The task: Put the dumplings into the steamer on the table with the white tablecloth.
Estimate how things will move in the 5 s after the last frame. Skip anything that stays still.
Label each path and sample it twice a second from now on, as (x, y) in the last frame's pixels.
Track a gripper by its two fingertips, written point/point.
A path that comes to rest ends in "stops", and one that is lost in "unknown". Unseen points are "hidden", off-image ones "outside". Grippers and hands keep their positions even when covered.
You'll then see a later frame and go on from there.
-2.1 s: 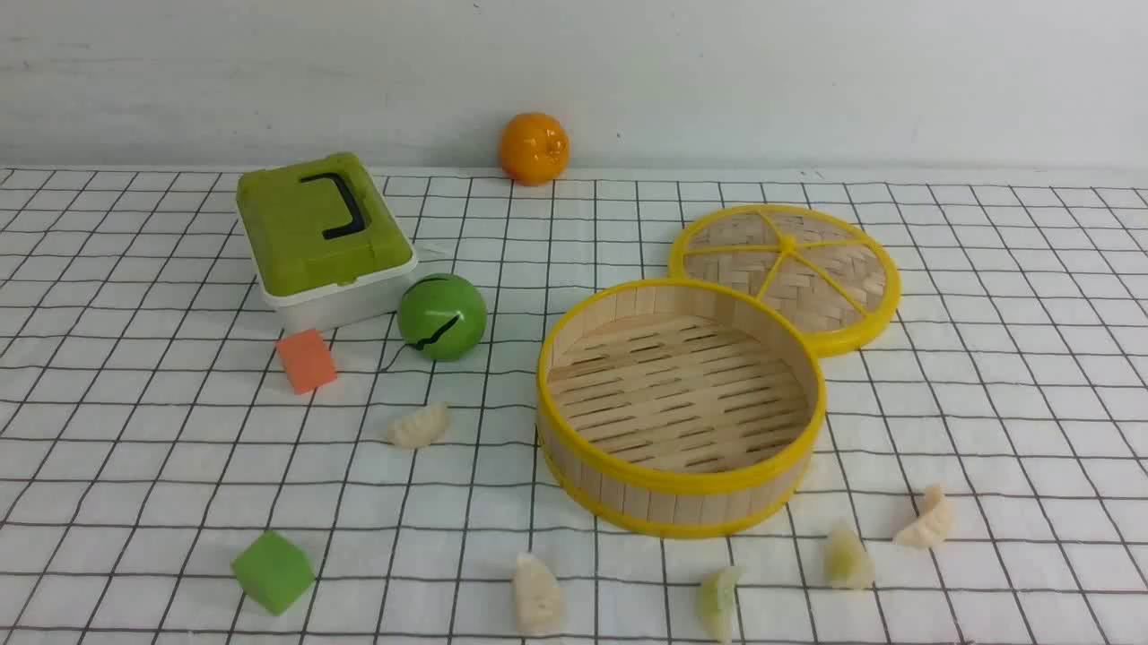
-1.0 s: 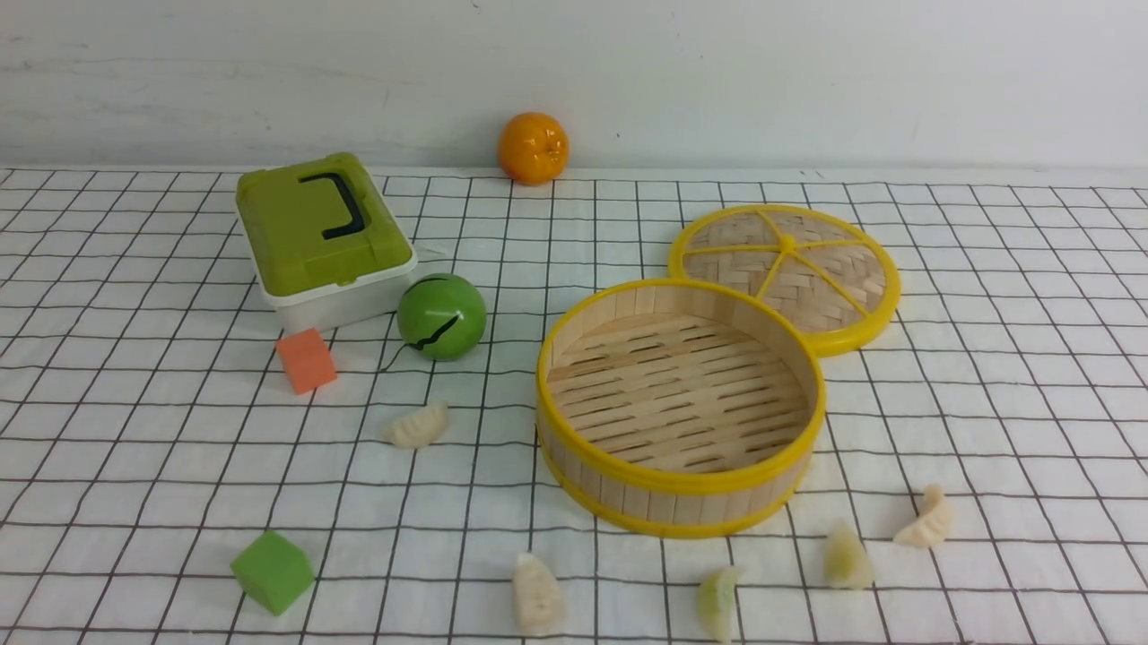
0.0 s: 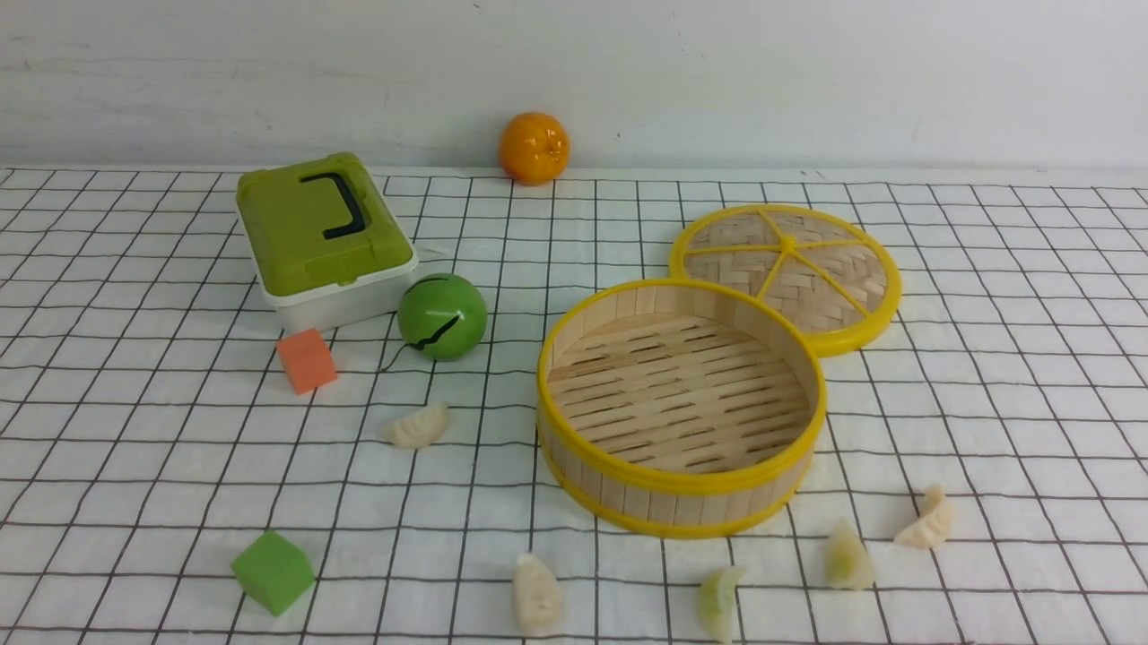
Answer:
white dumpling: (420, 426) (420, 426) (420, 426) (420, 426) (420, 426) (419, 426) (414, 426) (410, 426) (551, 377) (701, 355) (708, 371)
robot's left gripper: outside outside outside (31, 593)/(46, 589) (34, 586)/(34, 586) (279, 361)/(316, 369) (355, 385)/(406, 408) (401, 423)/(440, 445) (551, 286)/(576, 296) (703, 367)/(730, 372) (669, 339)/(752, 357)
robot's right gripper: outside outside outside outside (1077, 472)/(1078, 472) (950, 567)/(951, 565) (936, 582)/(938, 579) (945, 590)/(947, 586) (949, 593)/(952, 588) outside outside

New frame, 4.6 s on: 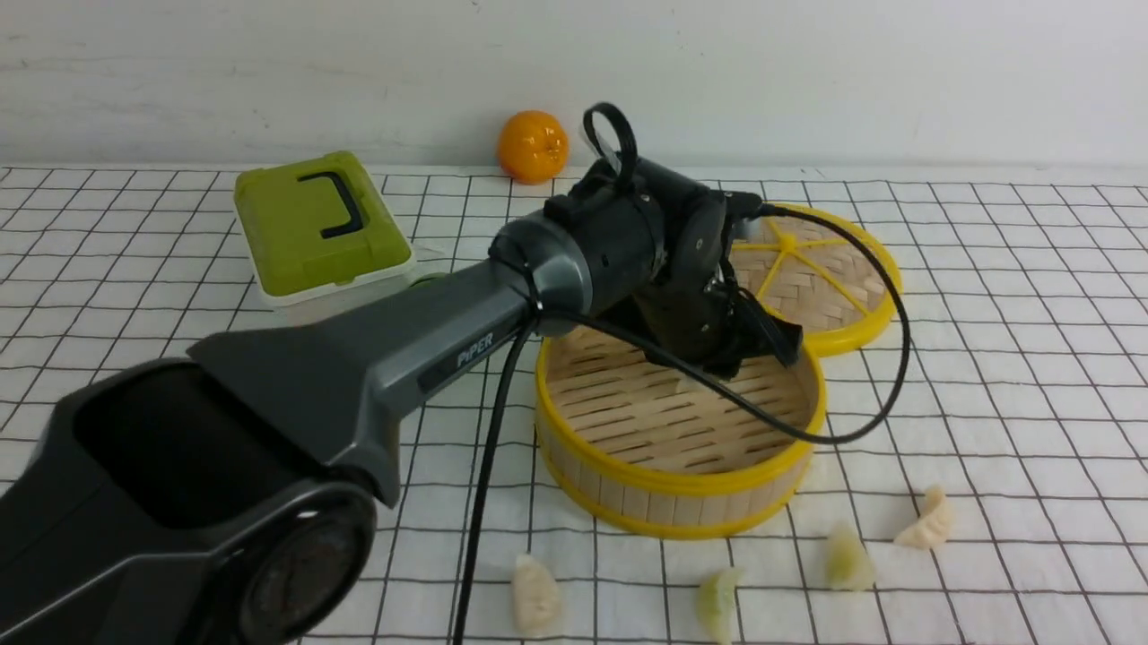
white dumpling: (536, 595) (536, 595) (536, 595) (536, 595) (532, 595) (569, 495) (636, 353) (644, 373) stops
robot's left gripper: (705, 374)/(732, 379) (659, 304)/(747, 325) (566, 249)/(654, 278) (434, 545)/(523, 551) (493, 597)/(539, 599) (587, 411)/(625, 416) (629, 356)/(662, 357) (621, 369)/(670, 373) (566, 138)/(624, 143) (192, 553)/(192, 553) outside
robot's right gripper: outside outside outside (1146, 643)/outside outside outside outside outside outside (917, 620)/(919, 617) (752, 609)/(765, 600)

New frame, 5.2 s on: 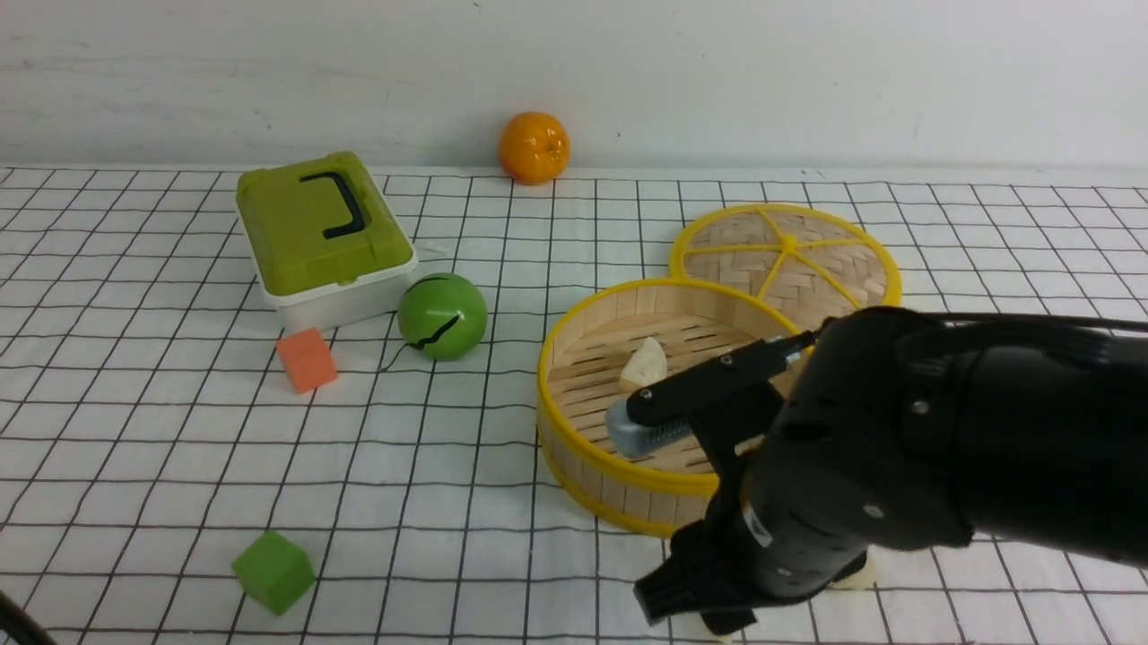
pale green dumpling: (719, 602) (719, 602) hidden hidden hidden (633, 428) stops
pale green dumpling: (847, 557) (847, 557) (847, 557) (847, 557) (847, 557) (847, 557) (847, 557) (852, 559) (848, 453) (772, 441) (695, 429)
robot's right gripper: (723, 608)/(764, 584) (657, 576)/(741, 556) (705, 611)/(735, 601) (672, 371)/(704, 361) (615, 440)/(647, 426) (667, 411)/(742, 375) (863, 536)/(955, 520) (803, 553)/(880, 541) (827, 442)/(866, 436) (677, 433)/(709, 428) (747, 394)/(822, 373)

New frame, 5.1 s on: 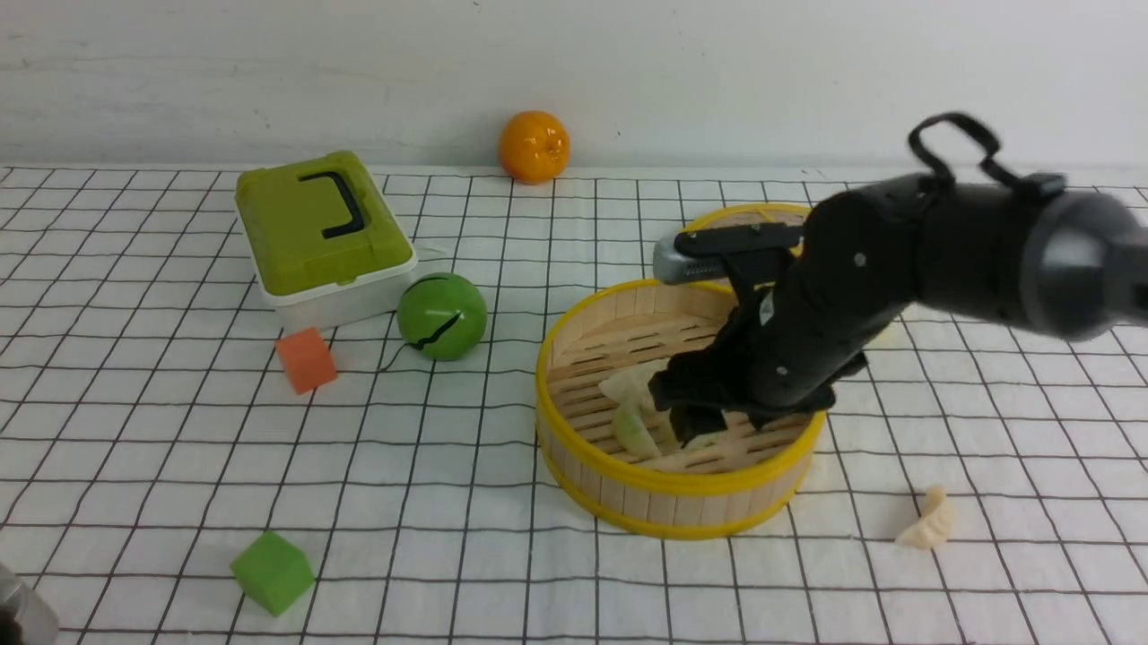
cream dumpling: (927, 520) (927, 520) (927, 520) (908, 501) (794, 379) (753, 420) stops
robot's right gripper: (810, 386)/(887, 364) (961, 479)/(1046, 492) (885, 509)/(952, 526) (814, 358)/(844, 356) (727, 416)/(763, 411) (823, 328)/(861, 318) (1091, 362)/(1091, 362) (1127, 437)/(1127, 437) outside outside outside

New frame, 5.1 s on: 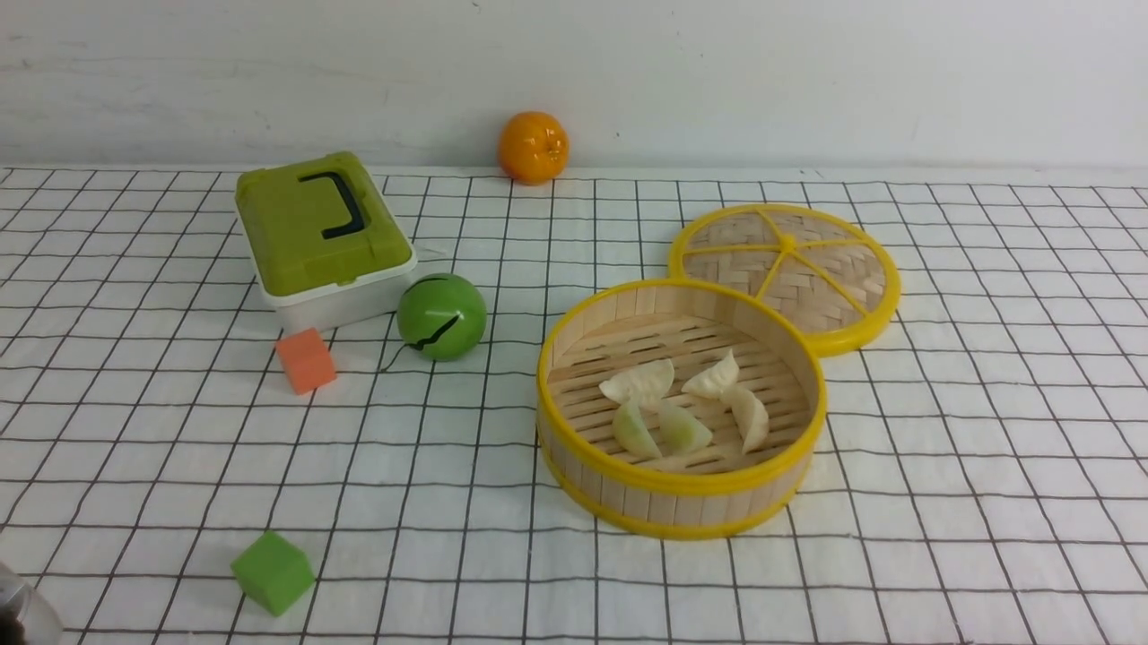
robot's left gripper: outside outside outside outside outside (190, 524)/(204, 533) outside outside outside stops

